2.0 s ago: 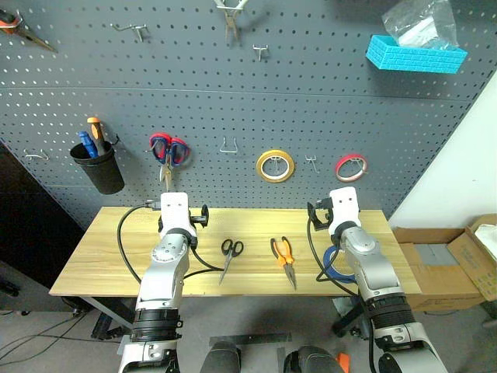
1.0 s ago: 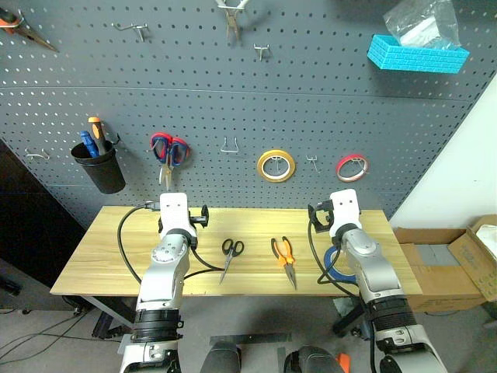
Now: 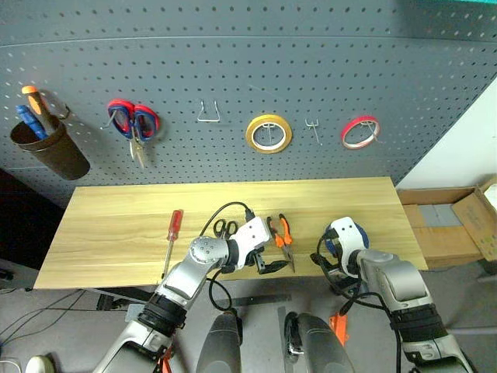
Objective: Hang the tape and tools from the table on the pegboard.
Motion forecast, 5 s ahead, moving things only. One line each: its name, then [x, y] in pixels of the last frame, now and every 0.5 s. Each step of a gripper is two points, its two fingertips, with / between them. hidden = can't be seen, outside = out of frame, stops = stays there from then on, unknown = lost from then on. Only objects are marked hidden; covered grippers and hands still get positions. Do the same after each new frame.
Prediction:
blue tape roll: [346, 241] [347, 235] [347, 233] [346, 223] [342, 199] [331, 186] [320, 173] [313, 165] [307, 153] [303, 145] [303, 138]
left gripper: [258, 235]/[290, 262] [258, 237]/[290, 263] [257, 232]/[289, 256] [262, 219]/[290, 244] [255, 188]/[275, 203] [244, 178]/[265, 191] [233, 167]/[255, 178] [230, 161]/[252, 173] [229, 183]/[252, 195] [216, 234]/[242, 249] [211, 236]/[239, 253]
right gripper: [312, 256]/[353, 243] [315, 242]/[353, 232] [320, 238]/[346, 232] [329, 235]/[338, 232] [325, 218]/[332, 213] [316, 206]/[323, 201] [307, 194]/[314, 188] [300, 194]/[313, 182] [292, 218]/[317, 195] [274, 236]/[311, 225] [268, 237]/[300, 227]

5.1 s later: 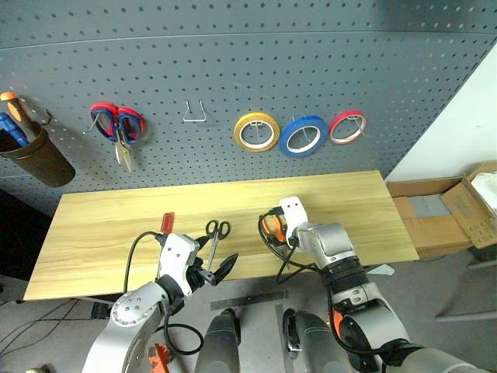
blue tape roll: [303, 137] [300, 135] [300, 136] [302, 134] [301, 140] [306, 147] [315, 152] [324, 157] [325, 149] [331, 141] [333, 137]
orange and black pliers: [277, 239] [275, 236] [273, 235] [265, 224] [229, 162] [208, 116] [204, 90] [200, 64] [215, 47] [223, 51] [226, 69]
small black-handled scissors: [215, 240] [215, 239] [214, 238] [214, 238] [215, 241] [219, 243] [225, 243] [231, 243] [229, 239] [229, 234] [229, 230]
red-handled screwdriver: [164, 245] [163, 243] [161, 243] [161, 243] [162, 245] [167, 245] [174, 243] [182, 241] [180, 238] [179, 232] [178, 228]
left gripper: [210, 236]/[238, 253] [206, 243]/[234, 259] [204, 241]/[232, 257] [204, 229]/[232, 245] [176, 174]/[208, 184] [158, 146]/[193, 153] [160, 146]/[193, 155] [161, 145]/[194, 157] [169, 155]/[203, 165] [159, 164]/[194, 174] [143, 160]/[181, 171]
right gripper: [266, 237]/[297, 228] [263, 231]/[286, 226] [262, 228]/[280, 224] [253, 217]/[271, 211] [209, 155]/[236, 136] [185, 110]/[217, 82] [180, 82]/[214, 53] [176, 54]/[210, 24] [190, 33]/[226, 4] [198, 37]/[235, 15] [204, 60]/[240, 39]

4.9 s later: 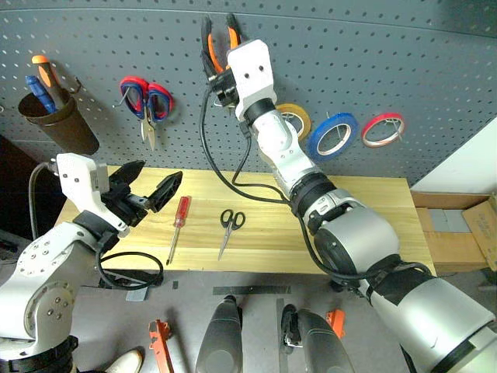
blue tape roll: [333, 137] [332, 137] [334, 136] [335, 136] [315, 132] [298, 130] [298, 129] [298, 128] [298, 127] [300, 130] [302, 133]
orange and black pliers: [225, 64] [229, 89] [229, 89] [228, 89] [203, 92] [184, 94] [183, 94] [181, 92] [180, 91] [184, 93] [189, 96]
small black-handled scissors: [229, 230] [231, 229] [232, 228] [231, 228] [221, 233] [213, 237] [212, 237] [212, 236] [211, 235] [198, 222] [182, 206]
red-handled screwdriver: [178, 228] [180, 227] [182, 226] [181, 226] [167, 234] [157, 241] [157, 241] [156, 240] [156, 240] [158, 241] [160, 241]
left gripper: [145, 161]/[182, 172] [135, 159]/[174, 169] [143, 155]/[181, 165] [175, 167]/[210, 174] [190, 218]/[235, 217] [194, 229]/[236, 229] [192, 241]/[229, 242] [195, 242]/[222, 243] [199, 244]/[214, 245] [195, 233]/[201, 232] [182, 217]/[188, 217]
right gripper: [203, 54]/[239, 33] [210, 80]/[244, 61] [206, 91]/[248, 70] [232, 125]/[270, 98] [251, 212]/[271, 176] [259, 241]/[274, 203] [262, 250]/[275, 211] [264, 248]/[276, 210] [266, 246]/[278, 208] [259, 227]/[277, 191] [252, 206]/[273, 171]

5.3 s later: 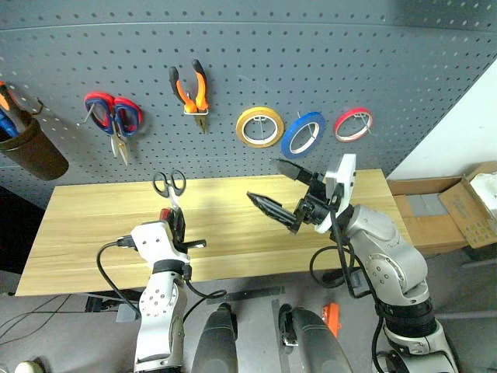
blue tape roll: [303, 135] [308, 151] [309, 156] [310, 158] [310, 158] [306, 159] [302, 159] [298, 150] [301, 133] [297, 128] [295, 126]
orange and black pliers: [193, 98] [212, 115] [218, 121] [220, 123] [220, 124] [218, 125] [213, 125] [205, 118] [189, 98] [181, 92] [178, 91]
small black-handled scissors: [172, 196] [115, 165] [122, 145] [134, 143] [144, 146] [145, 147] [141, 148] [131, 143] [106, 131] [96, 127] [92, 127]
red-handled screwdriver: [162, 242] [172, 246] [174, 247] [175, 247] [175, 247] [174, 248] [172, 249] [168, 248] [161, 242] [159, 241] [163, 239]
left gripper: [174, 208]/[180, 207] [122, 182]/[130, 181] [128, 162]/[135, 161] [139, 160]/[146, 159] [147, 162]/[154, 161] [143, 163]/[162, 160] [130, 166]/[173, 159] [137, 211]/[180, 207] [141, 215]/[182, 212] [148, 218]/[177, 217] [157, 219]/[172, 219]
right gripper: [247, 193]/[271, 159] [245, 166]/[270, 136] [246, 161]/[271, 131] [249, 161]/[276, 132] [253, 162]/[281, 133] [255, 162]/[283, 133] [256, 162]/[284, 133] [228, 211]/[250, 175] [221, 224]/[239, 191] [219, 226]/[237, 192] [218, 223]/[235, 189]

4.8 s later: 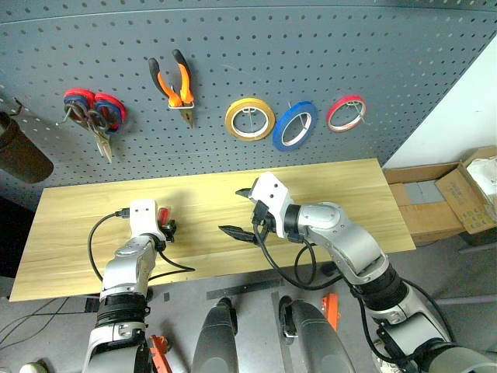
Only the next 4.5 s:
blue tape roll: [294, 126] [297, 126] [300, 137] [318, 148] [318, 148] [315, 148] [311, 148] [308, 148] stops
orange and black pliers: [177, 91] [179, 90] [190, 102] [221, 109] [221, 109] [219, 110] [215, 110] stops
small black-handled scissors: [92, 127] [92, 127] [108, 131] [142, 131] [142, 132] [141, 132] [137, 133] stops
red-handled screwdriver: [159, 242] [168, 234] [137, 194] [53, 125] [40, 58] [38, 54] [46, 85] [39, 111] [62, 124] [68, 123]
left gripper: [153, 221]/[172, 221] [164, 216]/[172, 215] [134, 176]/[144, 173] [48, 110]/[60, 106] [29, 36]/[40, 31] [26, 33]/[36, 28] [35, 66]/[46, 62] [27, 96]/[38, 93] [12, 104]/[58, 95] [30, 105]/[88, 92]
right gripper: [218, 227]/[235, 193] [217, 217]/[235, 183] [212, 183]/[230, 147] [189, 152]/[210, 119] [188, 152]/[210, 119] [200, 155]/[222, 124] [207, 159]/[230, 128] [207, 162]/[229, 131] [208, 163]/[230, 132] [216, 167]/[237, 136]

